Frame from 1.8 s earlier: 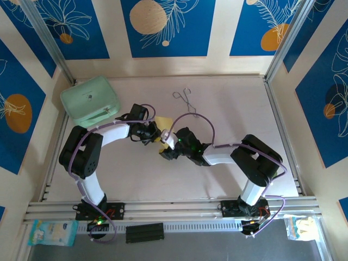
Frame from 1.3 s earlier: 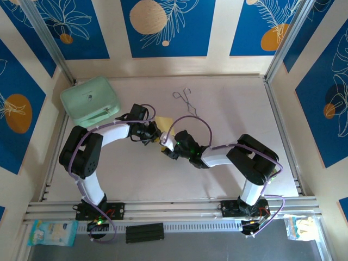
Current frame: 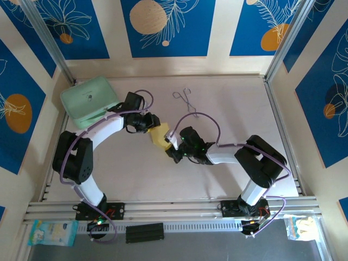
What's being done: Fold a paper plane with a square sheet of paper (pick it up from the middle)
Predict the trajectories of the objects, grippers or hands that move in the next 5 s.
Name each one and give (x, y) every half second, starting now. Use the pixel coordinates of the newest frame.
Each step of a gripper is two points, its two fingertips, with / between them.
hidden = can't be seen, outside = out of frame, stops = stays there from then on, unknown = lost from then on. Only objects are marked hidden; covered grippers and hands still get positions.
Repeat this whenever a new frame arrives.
robot's left gripper: (155, 128)/(160, 126) (159, 137)/(162, 136) (159, 139)/(160, 139) (160, 139)/(160, 139) (160, 140)/(160, 139) (160, 140)/(160, 140) (160, 140)/(160, 140) (160, 139)/(161, 139) (154, 133)/(158, 131) (159, 145)/(160, 143) (160, 147)/(161, 146)

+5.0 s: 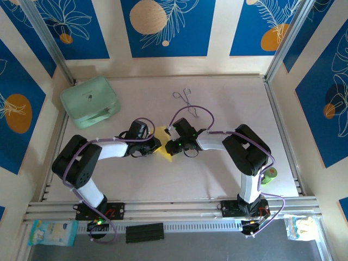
robot's right gripper: (168, 149)/(168, 149) (168, 149)/(168, 149) (167, 145)/(171, 144) (165, 147)/(166, 147) (163, 153)/(163, 153) (166, 155)/(166, 155) (167, 156)/(167, 156) (167, 156)/(167, 156) (176, 162)/(176, 162) (168, 151)/(168, 151) (170, 155)/(170, 155)

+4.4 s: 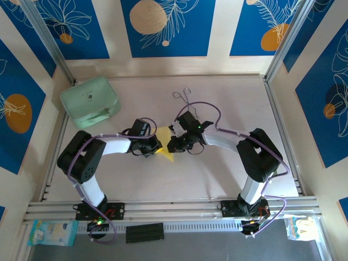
robot's left gripper: (161, 149)/(162, 149) (161, 149)/(162, 148) (165, 149)/(166, 148) (165, 151)/(166, 150) (161, 150)/(162, 149) (148, 142)/(150, 141) (161, 141)/(163, 141) (164, 146)/(164, 146) (164, 146)/(164, 146) (163, 146)/(164, 146) (159, 134)/(165, 130)
robot's right gripper: (169, 151)/(170, 151) (170, 155)/(170, 155) (170, 155)/(170, 155) (171, 155)/(171, 155) (172, 155)/(172, 155) (172, 154)/(172, 154) (171, 149)/(172, 149) (169, 147)/(169, 147) (170, 150)/(170, 150) (181, 159)/(181, 159) (175, 139)/(182, 139)

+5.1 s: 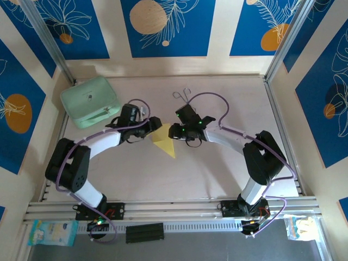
robot's left gripper: (153, 130)/(161, 125) (136, 130)/(148, 124) (136, 137)/(148, 129) (134, 138)/(146, 128) (144, 143)/(152, 137) (154, 145)/(157, 142) (154, 146)/(158, 143) (155, 144)/(159, 141) (157, 143)/(160, 141) (159, 141)/(160, 141) (158, 139)/(159, 139)
robot's right gripper: (172, 135)/(179, 136) (166, 140)/(171, 141) (167, 138)/(171, 138) (165, 141)/(169, 141) (168, 142)/(171, 142) (169, 144)/(171, 144) (169, 143)/(171, 144) (169, 144)/(171, 144) (169, 144)/(171, 144) (168, 142)/(172, 143) (167, 146)/(172, 143)

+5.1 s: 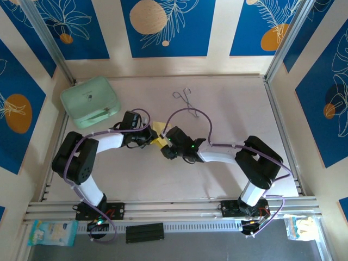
yellow folded paper: (163, 136) (162, 137) (159, 139) (156, 140) stops
robot's left gripper: (158, 139)/(159, 138) (158, 139)/(159, 138) (155, 136)/(157, 134) (146, 143)/(147, 141) (151, 146)/(152, 144) (153, 145)/(155, 143) stops

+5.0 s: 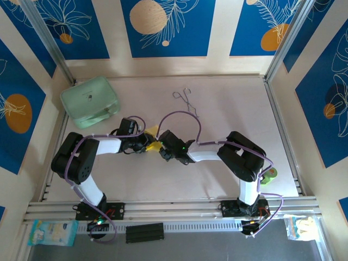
robot's left gripper: (153, 146)/(155, 142) (153, 146)/(155, 142) (152, 146)/(155, 143) (152, 147)/(155, 144) (152, 147)/(154, 144) (151, 147)/(154, 144) (154, 139)/(156, 137) (160, 139)/(161, 137) (162, 140)/(163, 138) stops

